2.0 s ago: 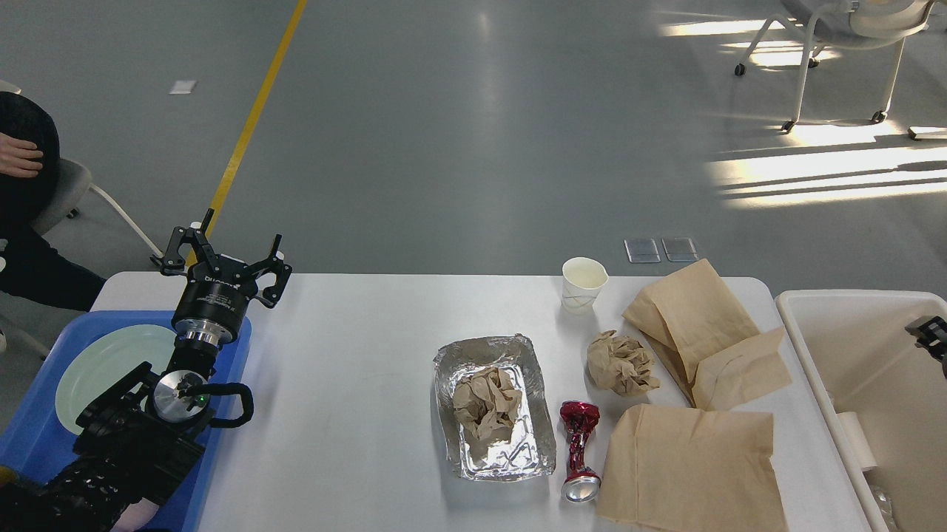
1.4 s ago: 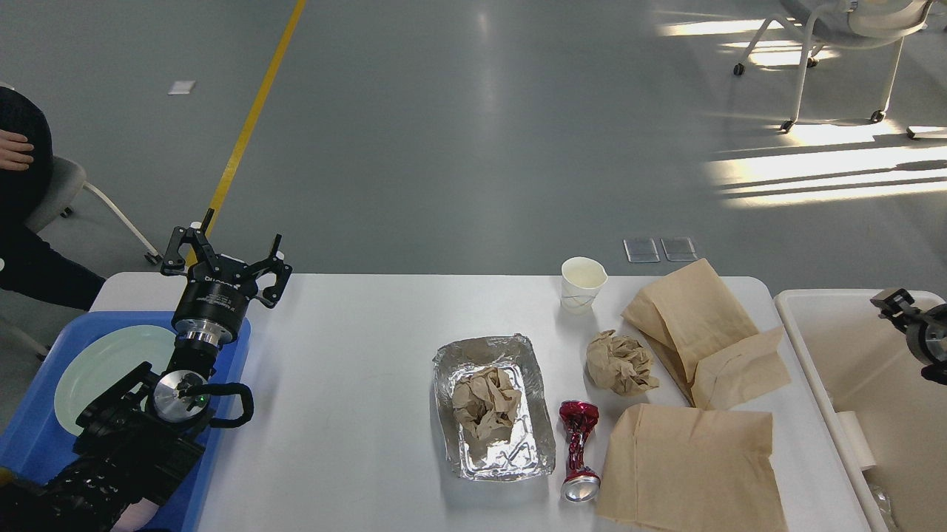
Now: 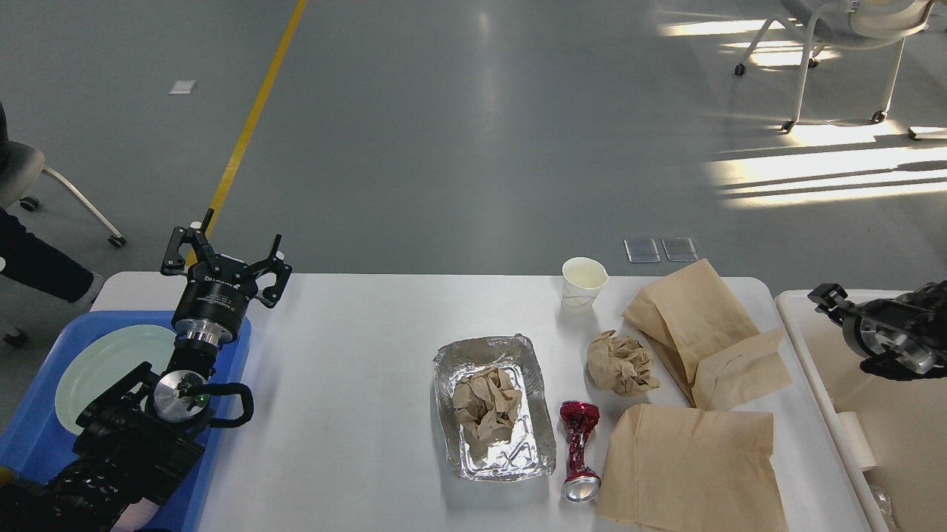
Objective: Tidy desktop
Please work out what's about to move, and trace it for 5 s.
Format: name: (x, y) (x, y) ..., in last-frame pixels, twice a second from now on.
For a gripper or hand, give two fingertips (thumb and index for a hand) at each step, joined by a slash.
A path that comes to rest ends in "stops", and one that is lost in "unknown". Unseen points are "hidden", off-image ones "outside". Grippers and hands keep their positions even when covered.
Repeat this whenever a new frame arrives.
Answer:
robot's right gripper: (821, 308)/(868, 353) (815, 308)/(861, 352) (807, 307)/(854, 351) (803, 294)/(849, 337) (766, 234)/(813, 275) (697, 243)/(756, 273) (620, 266)/(691, 277) (555, 331)/(620, 337) (533, 362)/(581, 360) (533, 389)/(580, 387) (538, 392)/(564, 392)

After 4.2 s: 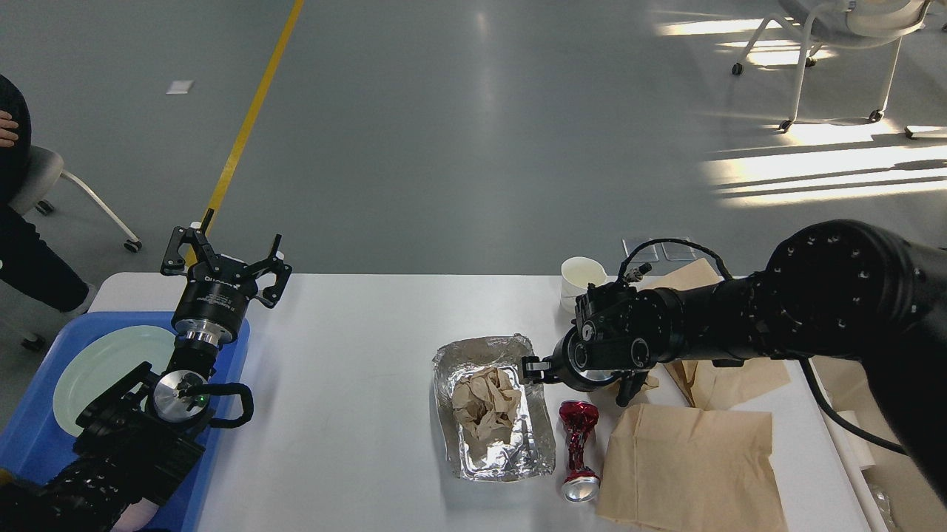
aluminium foil tray: (493, 408) (493, 408) (503, 408) (501, 403) (516, 338) (539, 319) (546, 355) stops
crumpled brown napkin: (487, 403) (487, 403) (496, 402) (488, 400) (497, 337) (523, 317) (537, 353) stops
hand on the left: (10, 115)/(18, 126) (11, 113)/(20, 125) (12, 112)/(21, 124) (14, 112)/(22, 123) (13, 113)/(22, 123) (13, 114)/(21, 124) (11, 112)/(20, 123) (11, 108)/(20, 119) (15, 102)/(23, 112) (24, 86)/(33, 98) (37, 65)/(45, 80)
robot's right gripper: (531, 382)/(579, 379) (531, 388)/(577, 387) (548, 397)/(557, 397) (542, 397)/(542, 397) (542, 334)/(542, 334) (598, 233)/(608, 236) (644, 247)/(677, 262) (626, 267)/(671, 282) (601, 333)/(650, 336) (583, 331)/(628, 334) (590, 341)/(636, 343)

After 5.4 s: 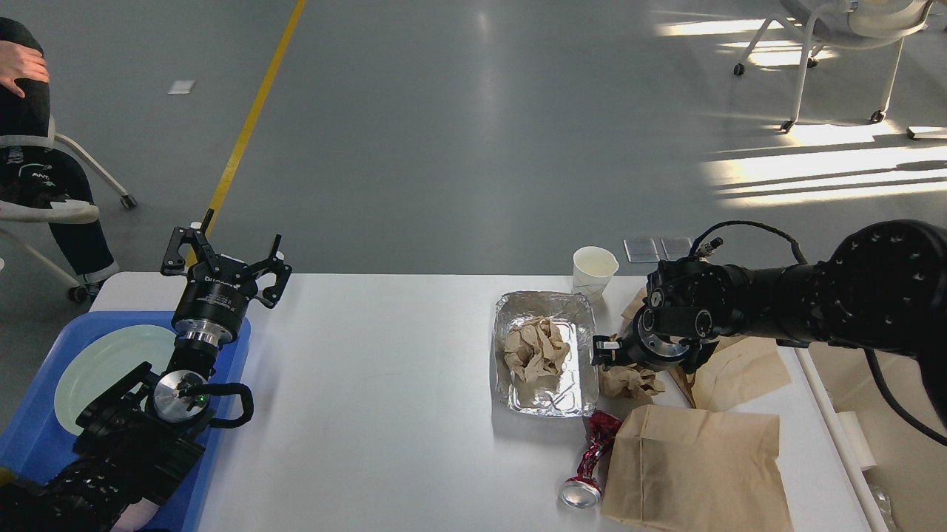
crumpled brown paper ball: (629, 368) (630, 366) (638, 358) (649, 348) (679, 284) (753, 199) (867, 235) (932, 352) hidden hidden hidden
hand on the left: (40, 55)/(47, 71) (36, 57)/(44, 72) (24, 78)/(33, 90) (11, 103)/(20, 114) (0, 134)/(4, 142) outside outside (14, 109)/(22, 119) (32, 81)/(40, 93) (31, 79)/(40, 91) (20, 94)/(29, 104)
robot's right gripper: (604, 366)/(650, 366) (606, 369)/(649, 370) (619, 379)/(631, 379) (634, 361)/(640, 361) (671, 296)/(676, 298) (721, 141)/(727, 144) (866, 234)/(872, 238) (905, 339)/outside (857, 306)/(918, 343) (729, 230)/(793, 253) (639, 217)/(713, 227)

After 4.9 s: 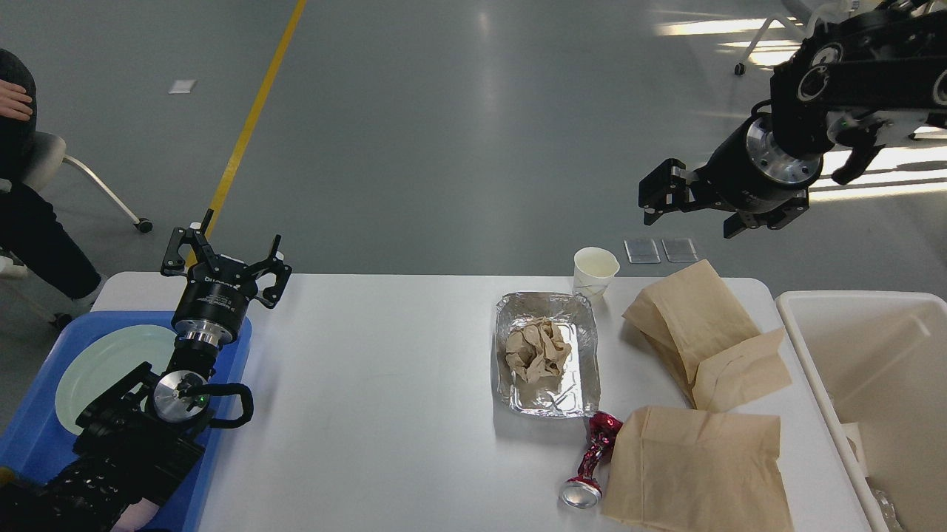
aluminium foil tray: (546, 355) (546, 355) (546, 355) (546, 355) (546, 355) (552, 353) (535, 353) (534, 324) (591, 236) (681, 199) (843, 251)
crumpled brown napkin: (537, 353) (537, 353) (537, 353) (537, 353) (540, 356) (542, 355) (529, 353) (523, 329) (576, 238) (663, 201) (822, 257)
hand on the left: (24, 89)/(33, 99) (5, 118)/(14, 127) outside outside outside (64, 143)/(77, 154) (119, 150)/(135, 158) (216, 158)/(233, 169) (295, 168)/(313, 187) (401, 197)/(418, 214) (547, 230)/(572, 240)
hand on the right: outside outside outside (22, 152)/(59, 140) (91, 151)/(118, 152) (143, 151)/(163, 156) (193, 148)/(211, 152) (259, 148)/(278, 154) (321, 155)/(339, 162) (376, 164)/(392, 173) (438, 167)/(454, 177)
robot's right gripper: (650, 222)/(721, 233) (608, 264)/(676, 274) (571, 332)/(629, 344) (560, 352)/(613, 364) (579, 354)/(615, 363) (590, 365)/(597, 367) (581, 352)/(581, 352) (574, 329)/(574, 329) (636, 236)/(636, 236) (718, 176)/(718, 176) (891, 264)/(891, 264)

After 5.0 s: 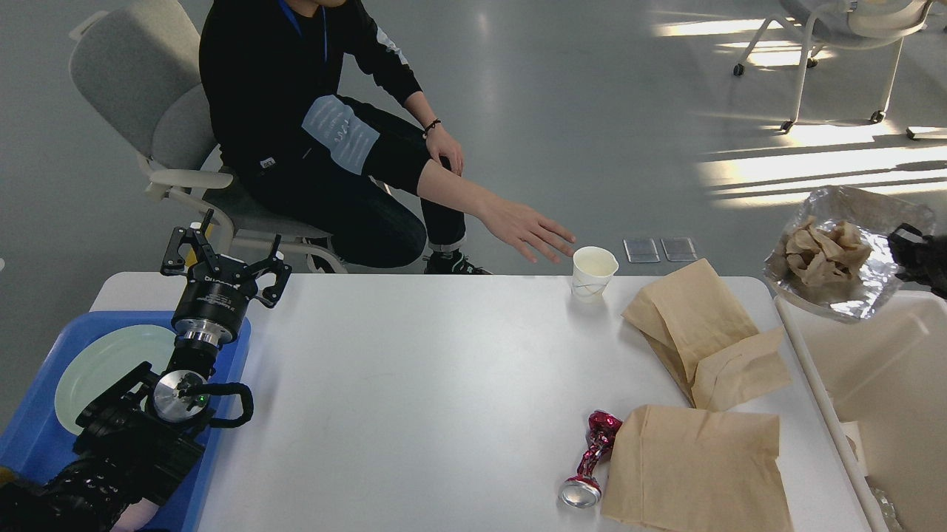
aluminium foil tray: (846, 253) (889, 344) (856, 415) (849, 429) stops
crumpled brown napkin: (826, 259) (882, 347) hidden hidden hidden hidden hidden hidden hidden hidden hidden
white paper cup: (593, 273) (589, 328) (585, 338) (584, 340) (584, 340) (584, 340) (584, 341) (584, 344) (586, 347) (584, 345) (629, 212)
hand on the left: (550, 231)/(576, 241) (583, 272)/(592, 300) (481, 236)/(492, 254) outside outside outside outside outside outside outside outside
hand on the right: (440, 167)/(456, 177) (459, 176)/(475, 188) (419, 175)/(433, 184) (345, 148)/(357, 154) (237, 100)/(249, 100) (129, 51)/(141, 47) outside outside outside (68, 47)/(83, 40) (57, 57)/(73, 51)
robot's right gripper: (893, 266)/(893, 266) (936, 344)/outside (935, 336)/outside (771, 240)/(830, 272) (611, 223)/(681, 234) (576, 308)/(642, 317) (593, 318)/(650, 336) (589, 332)/(643, 351) (611, 355)/(611, 355) (600, 352)/(600, 352) (650, 214)/(650, 214)

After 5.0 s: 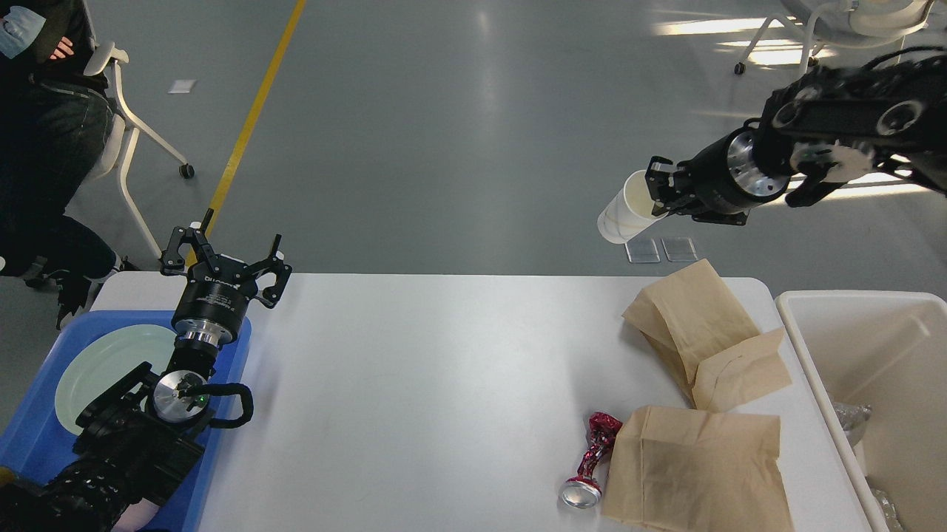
white paper cup: (630, 208) (735, 179) (894, 305) (912, 403) (877, 492) stops
robot's right gripper: (652, 210)/(652, 210) (759, 177)/(759, 177) (933, 317)/(935, 318) outside (806, 279)/(861, 317) (670, 262)/(738, 284) (650, 191)/(727, 215) (705, 303)/(765, 334) (698, 328)/(747, 365) (698, 332)/(744, 370) (718, 366)/(718, 366)

